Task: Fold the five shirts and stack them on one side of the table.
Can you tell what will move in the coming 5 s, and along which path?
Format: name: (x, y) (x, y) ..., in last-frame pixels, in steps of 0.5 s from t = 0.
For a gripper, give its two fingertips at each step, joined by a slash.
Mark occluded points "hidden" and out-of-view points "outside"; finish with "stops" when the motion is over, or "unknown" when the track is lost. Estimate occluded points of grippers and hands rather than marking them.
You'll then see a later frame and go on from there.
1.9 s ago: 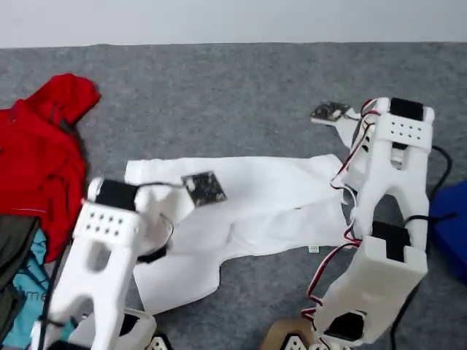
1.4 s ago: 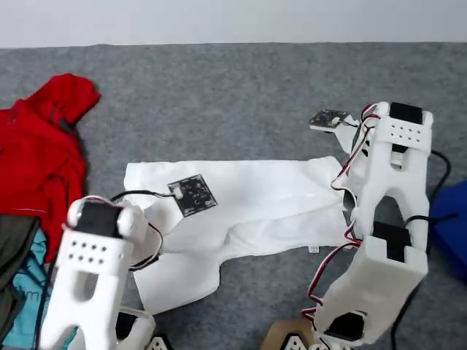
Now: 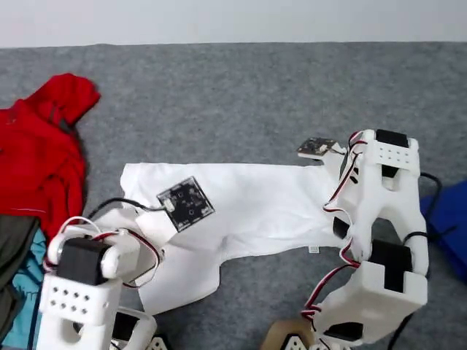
left gripper: (137, 252)/(133, 249) (141, 257)/(135, 255) (145, 263)/(138, 260) (141, 243)/(131, 236) (136, 216)/(120, 206) (143, 210)/(125, 200) (146, 193)/(128, 184) (149, 180)/(133, 174) (150, 173)/(138, 168) (150, 164)/(140, 160) (153, 158)/(142, 153)
right gripper: (339, 229)/(343, 227) (337, 234)/(344, 231) (336, 238)/(344, 235) (333, 222)/(344, 216) (330, 200)/(343, 191) (312, 182)/(326, 174) (312, 180)/(326, 172) (312, 178)/(325, 170) (317, 174)/(329, 167) (324, 172)/(335, 165) (322, 172)/(333, 165)

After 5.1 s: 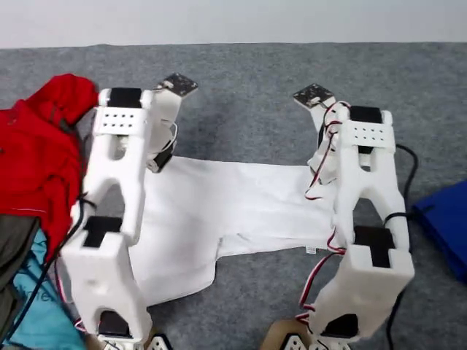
left gripper: (154, 157)/(143, 152) (61, 159)/(48, 157) outside outside outside outside outside outside outside outside outside
right gripper: (321, 172)/(332, 165) (276, 191)/(285, 182) (202, 240)/(207, 229) (158, 271)/(162, 257) (148, 281)/(152, 265) (146, 279)/(149, 267) (141, 284)/(143, 277) (138, 284)/(140, 279) (144, 259)/(146, 253) (150, 234)/(152, 228) (155, 218)/(157, 212)

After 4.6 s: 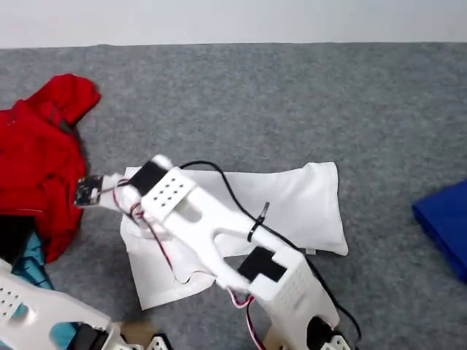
right gripper: (151, 229)/(153, 223) (156, 215)/(158, 210) (161, 202)/(163, 196) (176, 193)/(180, 183) (205, 216)/(211, 204) (217, 229)/(222, 219) (223, 235)/(228, 226) (214, 229)/(218, 220) (212, 227)/(217, 217) (180, 203)/(184, 192) (180, 207)/(184, 195)

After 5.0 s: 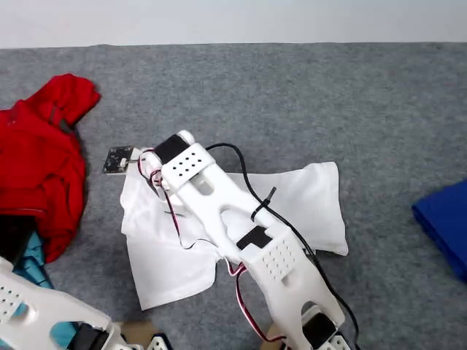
white shirt: (220, 224) (220, 224) (220, 224) (220, 224) (220, 224) (221, 231) (227, 224) (233, 219) stops
right gripper: (180, 207)/(184, 195) (182, 234)/(186, 220) (185, 261)/(189, 245) (188, 285)/(190, 267) (188, 296)/(190, 279) (190, 297)/(191, 290) (191, 259)/(193, 253) (195, 229)/(198, 223) (191, 218)/(194, 211) (180, 222)/(184, 213) (169, 225)/(173, 214)

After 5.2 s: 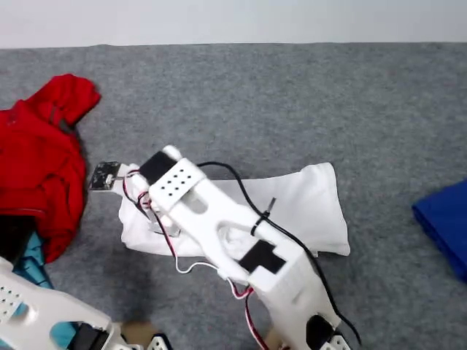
right gripper: (165, 226)/(169, 214) (166, 225)/(170, 213) (167, 223)/(171, 212) (169, 218)/(174, 208) (184, 192)/(191, 182) (249, 170)/(261, 164) (304, 190)/(319, 189) (311, 207)/(328, 206) (318, 224)/(338, 224) (320, 216)/(339, 215) (339, 200)/(353, 201)

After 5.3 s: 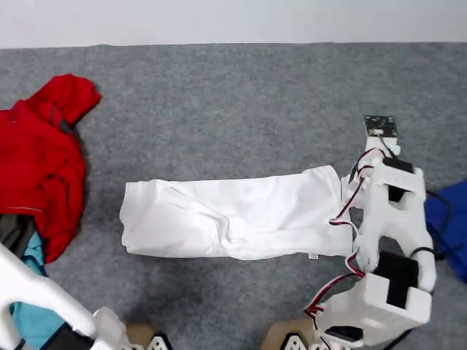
left gripper: outside outside (137, 169)/(126, 166) (148, 183)/(138, 180) (145, 179)/(135, 176) (142, 175)/(132, 172) (105, 163)/(95, 162) (56, 186)/(46, 189) (40, 211)/(30, 215) stops
right gripper: (355, 198)/(367, 200) (346, 186)/(358, 187) (336, 174)/(349, 174) (328, 173)/(339, 171) (332, 167)/(343, 166) (336, 161)/(347, 160) (340, 169)/(353, 169) (347, 182)/(363, 183) (340, 195)/(360, 196) (320, 198)/(344, 198) (318, 209)/(344, 210)

